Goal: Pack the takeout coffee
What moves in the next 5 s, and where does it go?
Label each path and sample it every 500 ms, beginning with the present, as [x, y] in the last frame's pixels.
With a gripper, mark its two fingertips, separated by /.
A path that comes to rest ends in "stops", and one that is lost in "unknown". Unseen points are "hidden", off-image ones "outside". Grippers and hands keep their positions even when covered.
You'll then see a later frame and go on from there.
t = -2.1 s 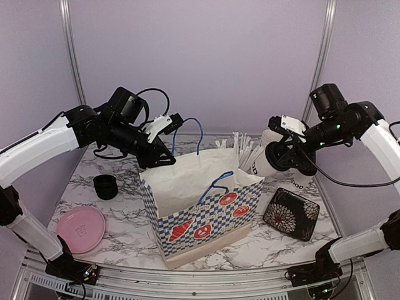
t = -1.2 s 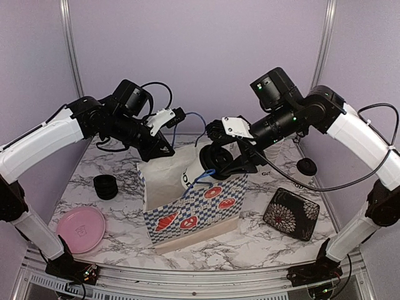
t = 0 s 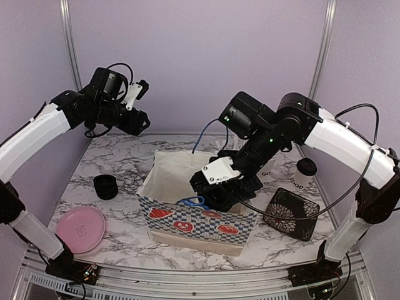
checkered paper bag: [201, 201] [205, 205] [205, 205] [205, 205] [190, 186] [189, 197] [201, 220] stops
white coffee cup with black lid: [214, 201] hidden hidden hidden [211, 199] [215, 206] [228, 213] [228, 211] hidden hidden [218, 212]
brown cardboard cup carrier: hidden hidden hidden hidden [188, 202] [188, 208] [194, 212] [194, 212] [193, 209] [192, 211] [192, 213]
robot's left gripper: [136, 118]/[150, 125] [161, 118]/[171, 125] [212, 129]/[217, 138] [219, 139]/[219, 139] [187, 127]/[188, 127] [189, 137]/[192, 140] [170, 120]/[177, 136] [160, 141]/[173, 148] [168, 160]/[179, 165] [175, 170]/[184, 174] [179, 173]/[188, 177]
robot's right gripper: [222, 208]/[209, 184] [222, 212]/[209, 189] [221, 208]/[208, 184] [220, 209]/[208, 185] [218, 205]/[207, 181] [222, 214]/[212, 191] [238, 219]/[226, 197] [235, 217]/[225, 194] [232, 215]/[224, 192] [228, 214]/[221, 191] [230, 224]/[222, 202]

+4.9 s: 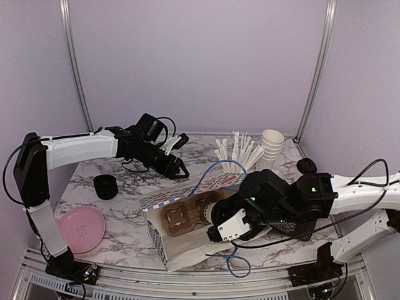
white coffee cup with black lid: [218, 212] [215, 207] [212, 206] [211, 207] [210, 207] [209, 206] [208, 204] [207, 204] [210, 207] [213, 210] [215, 212]
robot's left gripper: [179, 172]/[188, 176] [181, 176]/[190, 180] [184, 178]/[192, 183] [184, 179]/[192, 183] [184, 179]/[192, 183] [184, 180]/[192, 184] [185, 182]/[192, 186] [187, 187]/[193, 191] [188, 189]/[194, 192] [190, 192]/[195, 195] [189, 192]/[195, 195]
robot's right gripper: [231, 226]/[222, 204] [226, 219]/[218, 197] [223, 221]/[215, 200] [222, 220]/[215, 199] [219, 220]/[211, 200] [219, 219]/[212, 199] [217, 217]/[209, 197] [212, 215]/[204, 194] [220, 221]/[211, 201] [223, 223]/[213, 202] [223, 226]/[214, 206]

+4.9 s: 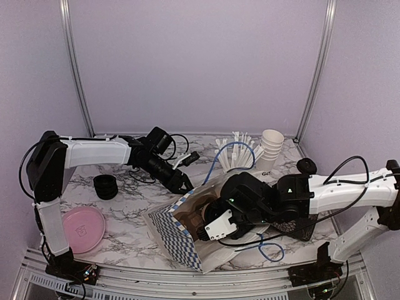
checkered paper bag: [205, 220] [203, 213] [202, 205] [191, 220] [189, 216] [187, 213] [184, 213] [183, 213] [183, 214] [183, 200] [191, 198]
white coffee cup with black lid: [215, 212] hidden hidden [206, 232] [205, 230] [203, 226] [202, 220] [203, 215] [204, 213] [203, 203] [208, 202]
brown cardboard cup carrier: [195, 216] [195, 219] [194, 222] [193, 244] [189, 241] [186, 238] [184, 233] [184, 230] [184, 228] [181, 215] [185, 207]
robot's left gripper: [189, 192]/[195, 195] [190, 193]/[195, 196] [179, 184]/[186, 187] [168, 171]/[176, 174] [168, 169]/[175, 172] [154, 136]/[163, 141] [137, 136]/[143, 150] [156, 147]/[165, 156] [155, 149]/[165, 159] [170, 165]/[170, 165] [177, 164]/[177, 164]
robot's right gripper: [224, 226]/[214, 205] [222, 225]/[213, 204] [216, 223]/[207, 202] [216, 235]/[203, 216] [219, 235]/[207, 216] [212, 230]/[201, 211] [205, 221]/[194, 200] [206, 223]/[195, 201] [202, 214]/[190, 190] [203, 172]/[194, 143] [238, 120]/[238, 95]

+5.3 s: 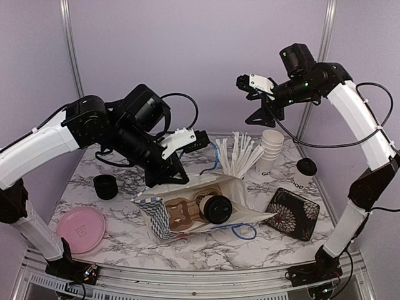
checkered paper bag: [198, 207] [194, 244] [202, 230] [192, 213] [190, 209] [189, 208] [189, 208] [190, 207] [192, 199] [192, 190] [191, 189]
white coffee cup with black lid: [215, 208] [220, 257] [230, 253] hidden hidden hidden hidden hidden hidden hidden hidden
white coffee cup with black lid: [304, 174] [304, 174] [304, 174] [304, 174] [304, 174] [304, 174] [304, 174] [304, 172] [298, 171] [275, 187] [254, 215]
brown cardboard cup carrier: [192, 209] [202, 246] [205, 254] hidden hidden hidden hidden hidden hidden hidden hidden
robot's left gripper: [187, 182]/[187, 182] [205, 199]/[205, 200] [199, 187]/[199, 188] [188, 167]/[188, 168] [186, 154]/[190, 165] [186, 147]/[193, 162] [177, 149]/[185, 165] [172, 155]/[179, 166] [180, 158]/[181, 159] [179, 149]/[179, 149] [162, 136]/[172, 150]
robot's right gripper: [246, 122]/[248, 100] [254, 128]/[256, 106] [278, 140]/[284, 123] [300, 160]/[312, 149] [300, 164]/[313, 156] [301, 166]/[314, 160] [302, 167]/[313, 161] [303, 168]/[312, 163] [303, 163]/[312, 156] [282, 187]/[285, 173] [269, 213]/[262, 194]

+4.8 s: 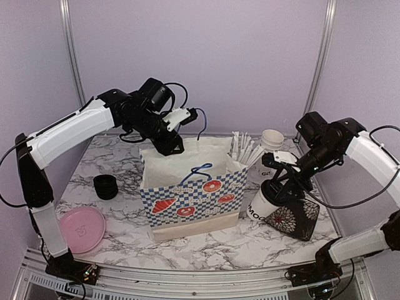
checkered paper bag: [191, 189] [191, 189] [184, 189] [179, 189] stops
white coffee cup with black lid: [267, 200] [234, 238] [186, 246] [182, 245] [182, 244] [181, 243] [181, 242] [181, 241] [180, 242] [186, 243] [177, 184]
robot's left gripper: [175, 142]/[182, 151] [135, 121]/[149, 135] [125, 132]/[139, 145] [122, 140]/[135, 153] [147, 143]/[152, 167] [185, 220]/[183, 248] [180, 220]/[181, 246] [179, 222]/[181, 245] [179, 226]/[180, 248] [186, 226]/[187, 249] [149, 150]/[148, 183]
robot's right gripper: [276, 200]/[274, 183] [245, 237]/[233, 218] [191, 247]/[181, 228] [189, 252]/[175, 225] [218, 244]/[195, 211] [260, 204]/[249, 176] [258, 204]/[248, 178] [257, 208]/[247, 183] [256, 208]/[246, 184] [257, 184]/[248, 155] [224, 133]/[223, 111]

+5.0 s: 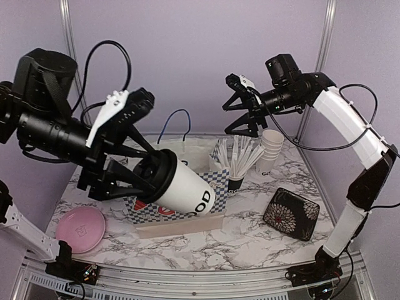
checkered paper bag: [177, 188] [177, 188] [177, 189] [179, 190] [180, 197] [179, 202] [177, 204] [181, 221] [172, 229] [170, 230] [173, 227]
white coffee cup with black lid: hidden hidden hidden [199, 206] [201, 209] [202, 214] [203, 215] [203, 223] [202, 230] stops
white coffee cup with black lid: [177, 184] [142, 116] [153, 145] [165, 170] [166, 200] [166, 214] [159, 215] [164, 222] [161, 224] hidden hidden
brown cardboard cup carrier: hidden hidden hidden [179, 213] [180, 215] [182, 216] [182, 216] [186, 220] [185, 224] stops
robot's left gripper: [156, 157]/[155, 191] [117, 101]/[134, 122] [138, 132]/[154, 150] [153, 155]/[167, 173] [158, 185]/[170, 207] [158, 201]/[170, 226] [144, 198]/[159, 223] [150, 208]/[165, 233] [147, 208]/[162, 233] [144, 204]/[157, 228] [149, 208]/[160, 233]
robot's right gripper: [226, 132]/[224, 109] [205, 155]/[202, 130] [204, 175]/[202, 146] [206, 202]/[197, 167] [216, 197]/[201, 159] [222, 160]/[216, 127] [218, 182]/[208, 151] [226, 169]/[214, 136] [219, 171]/[209, 141] [214, 175]/[206, 147] [212, 182]/[202, 156]

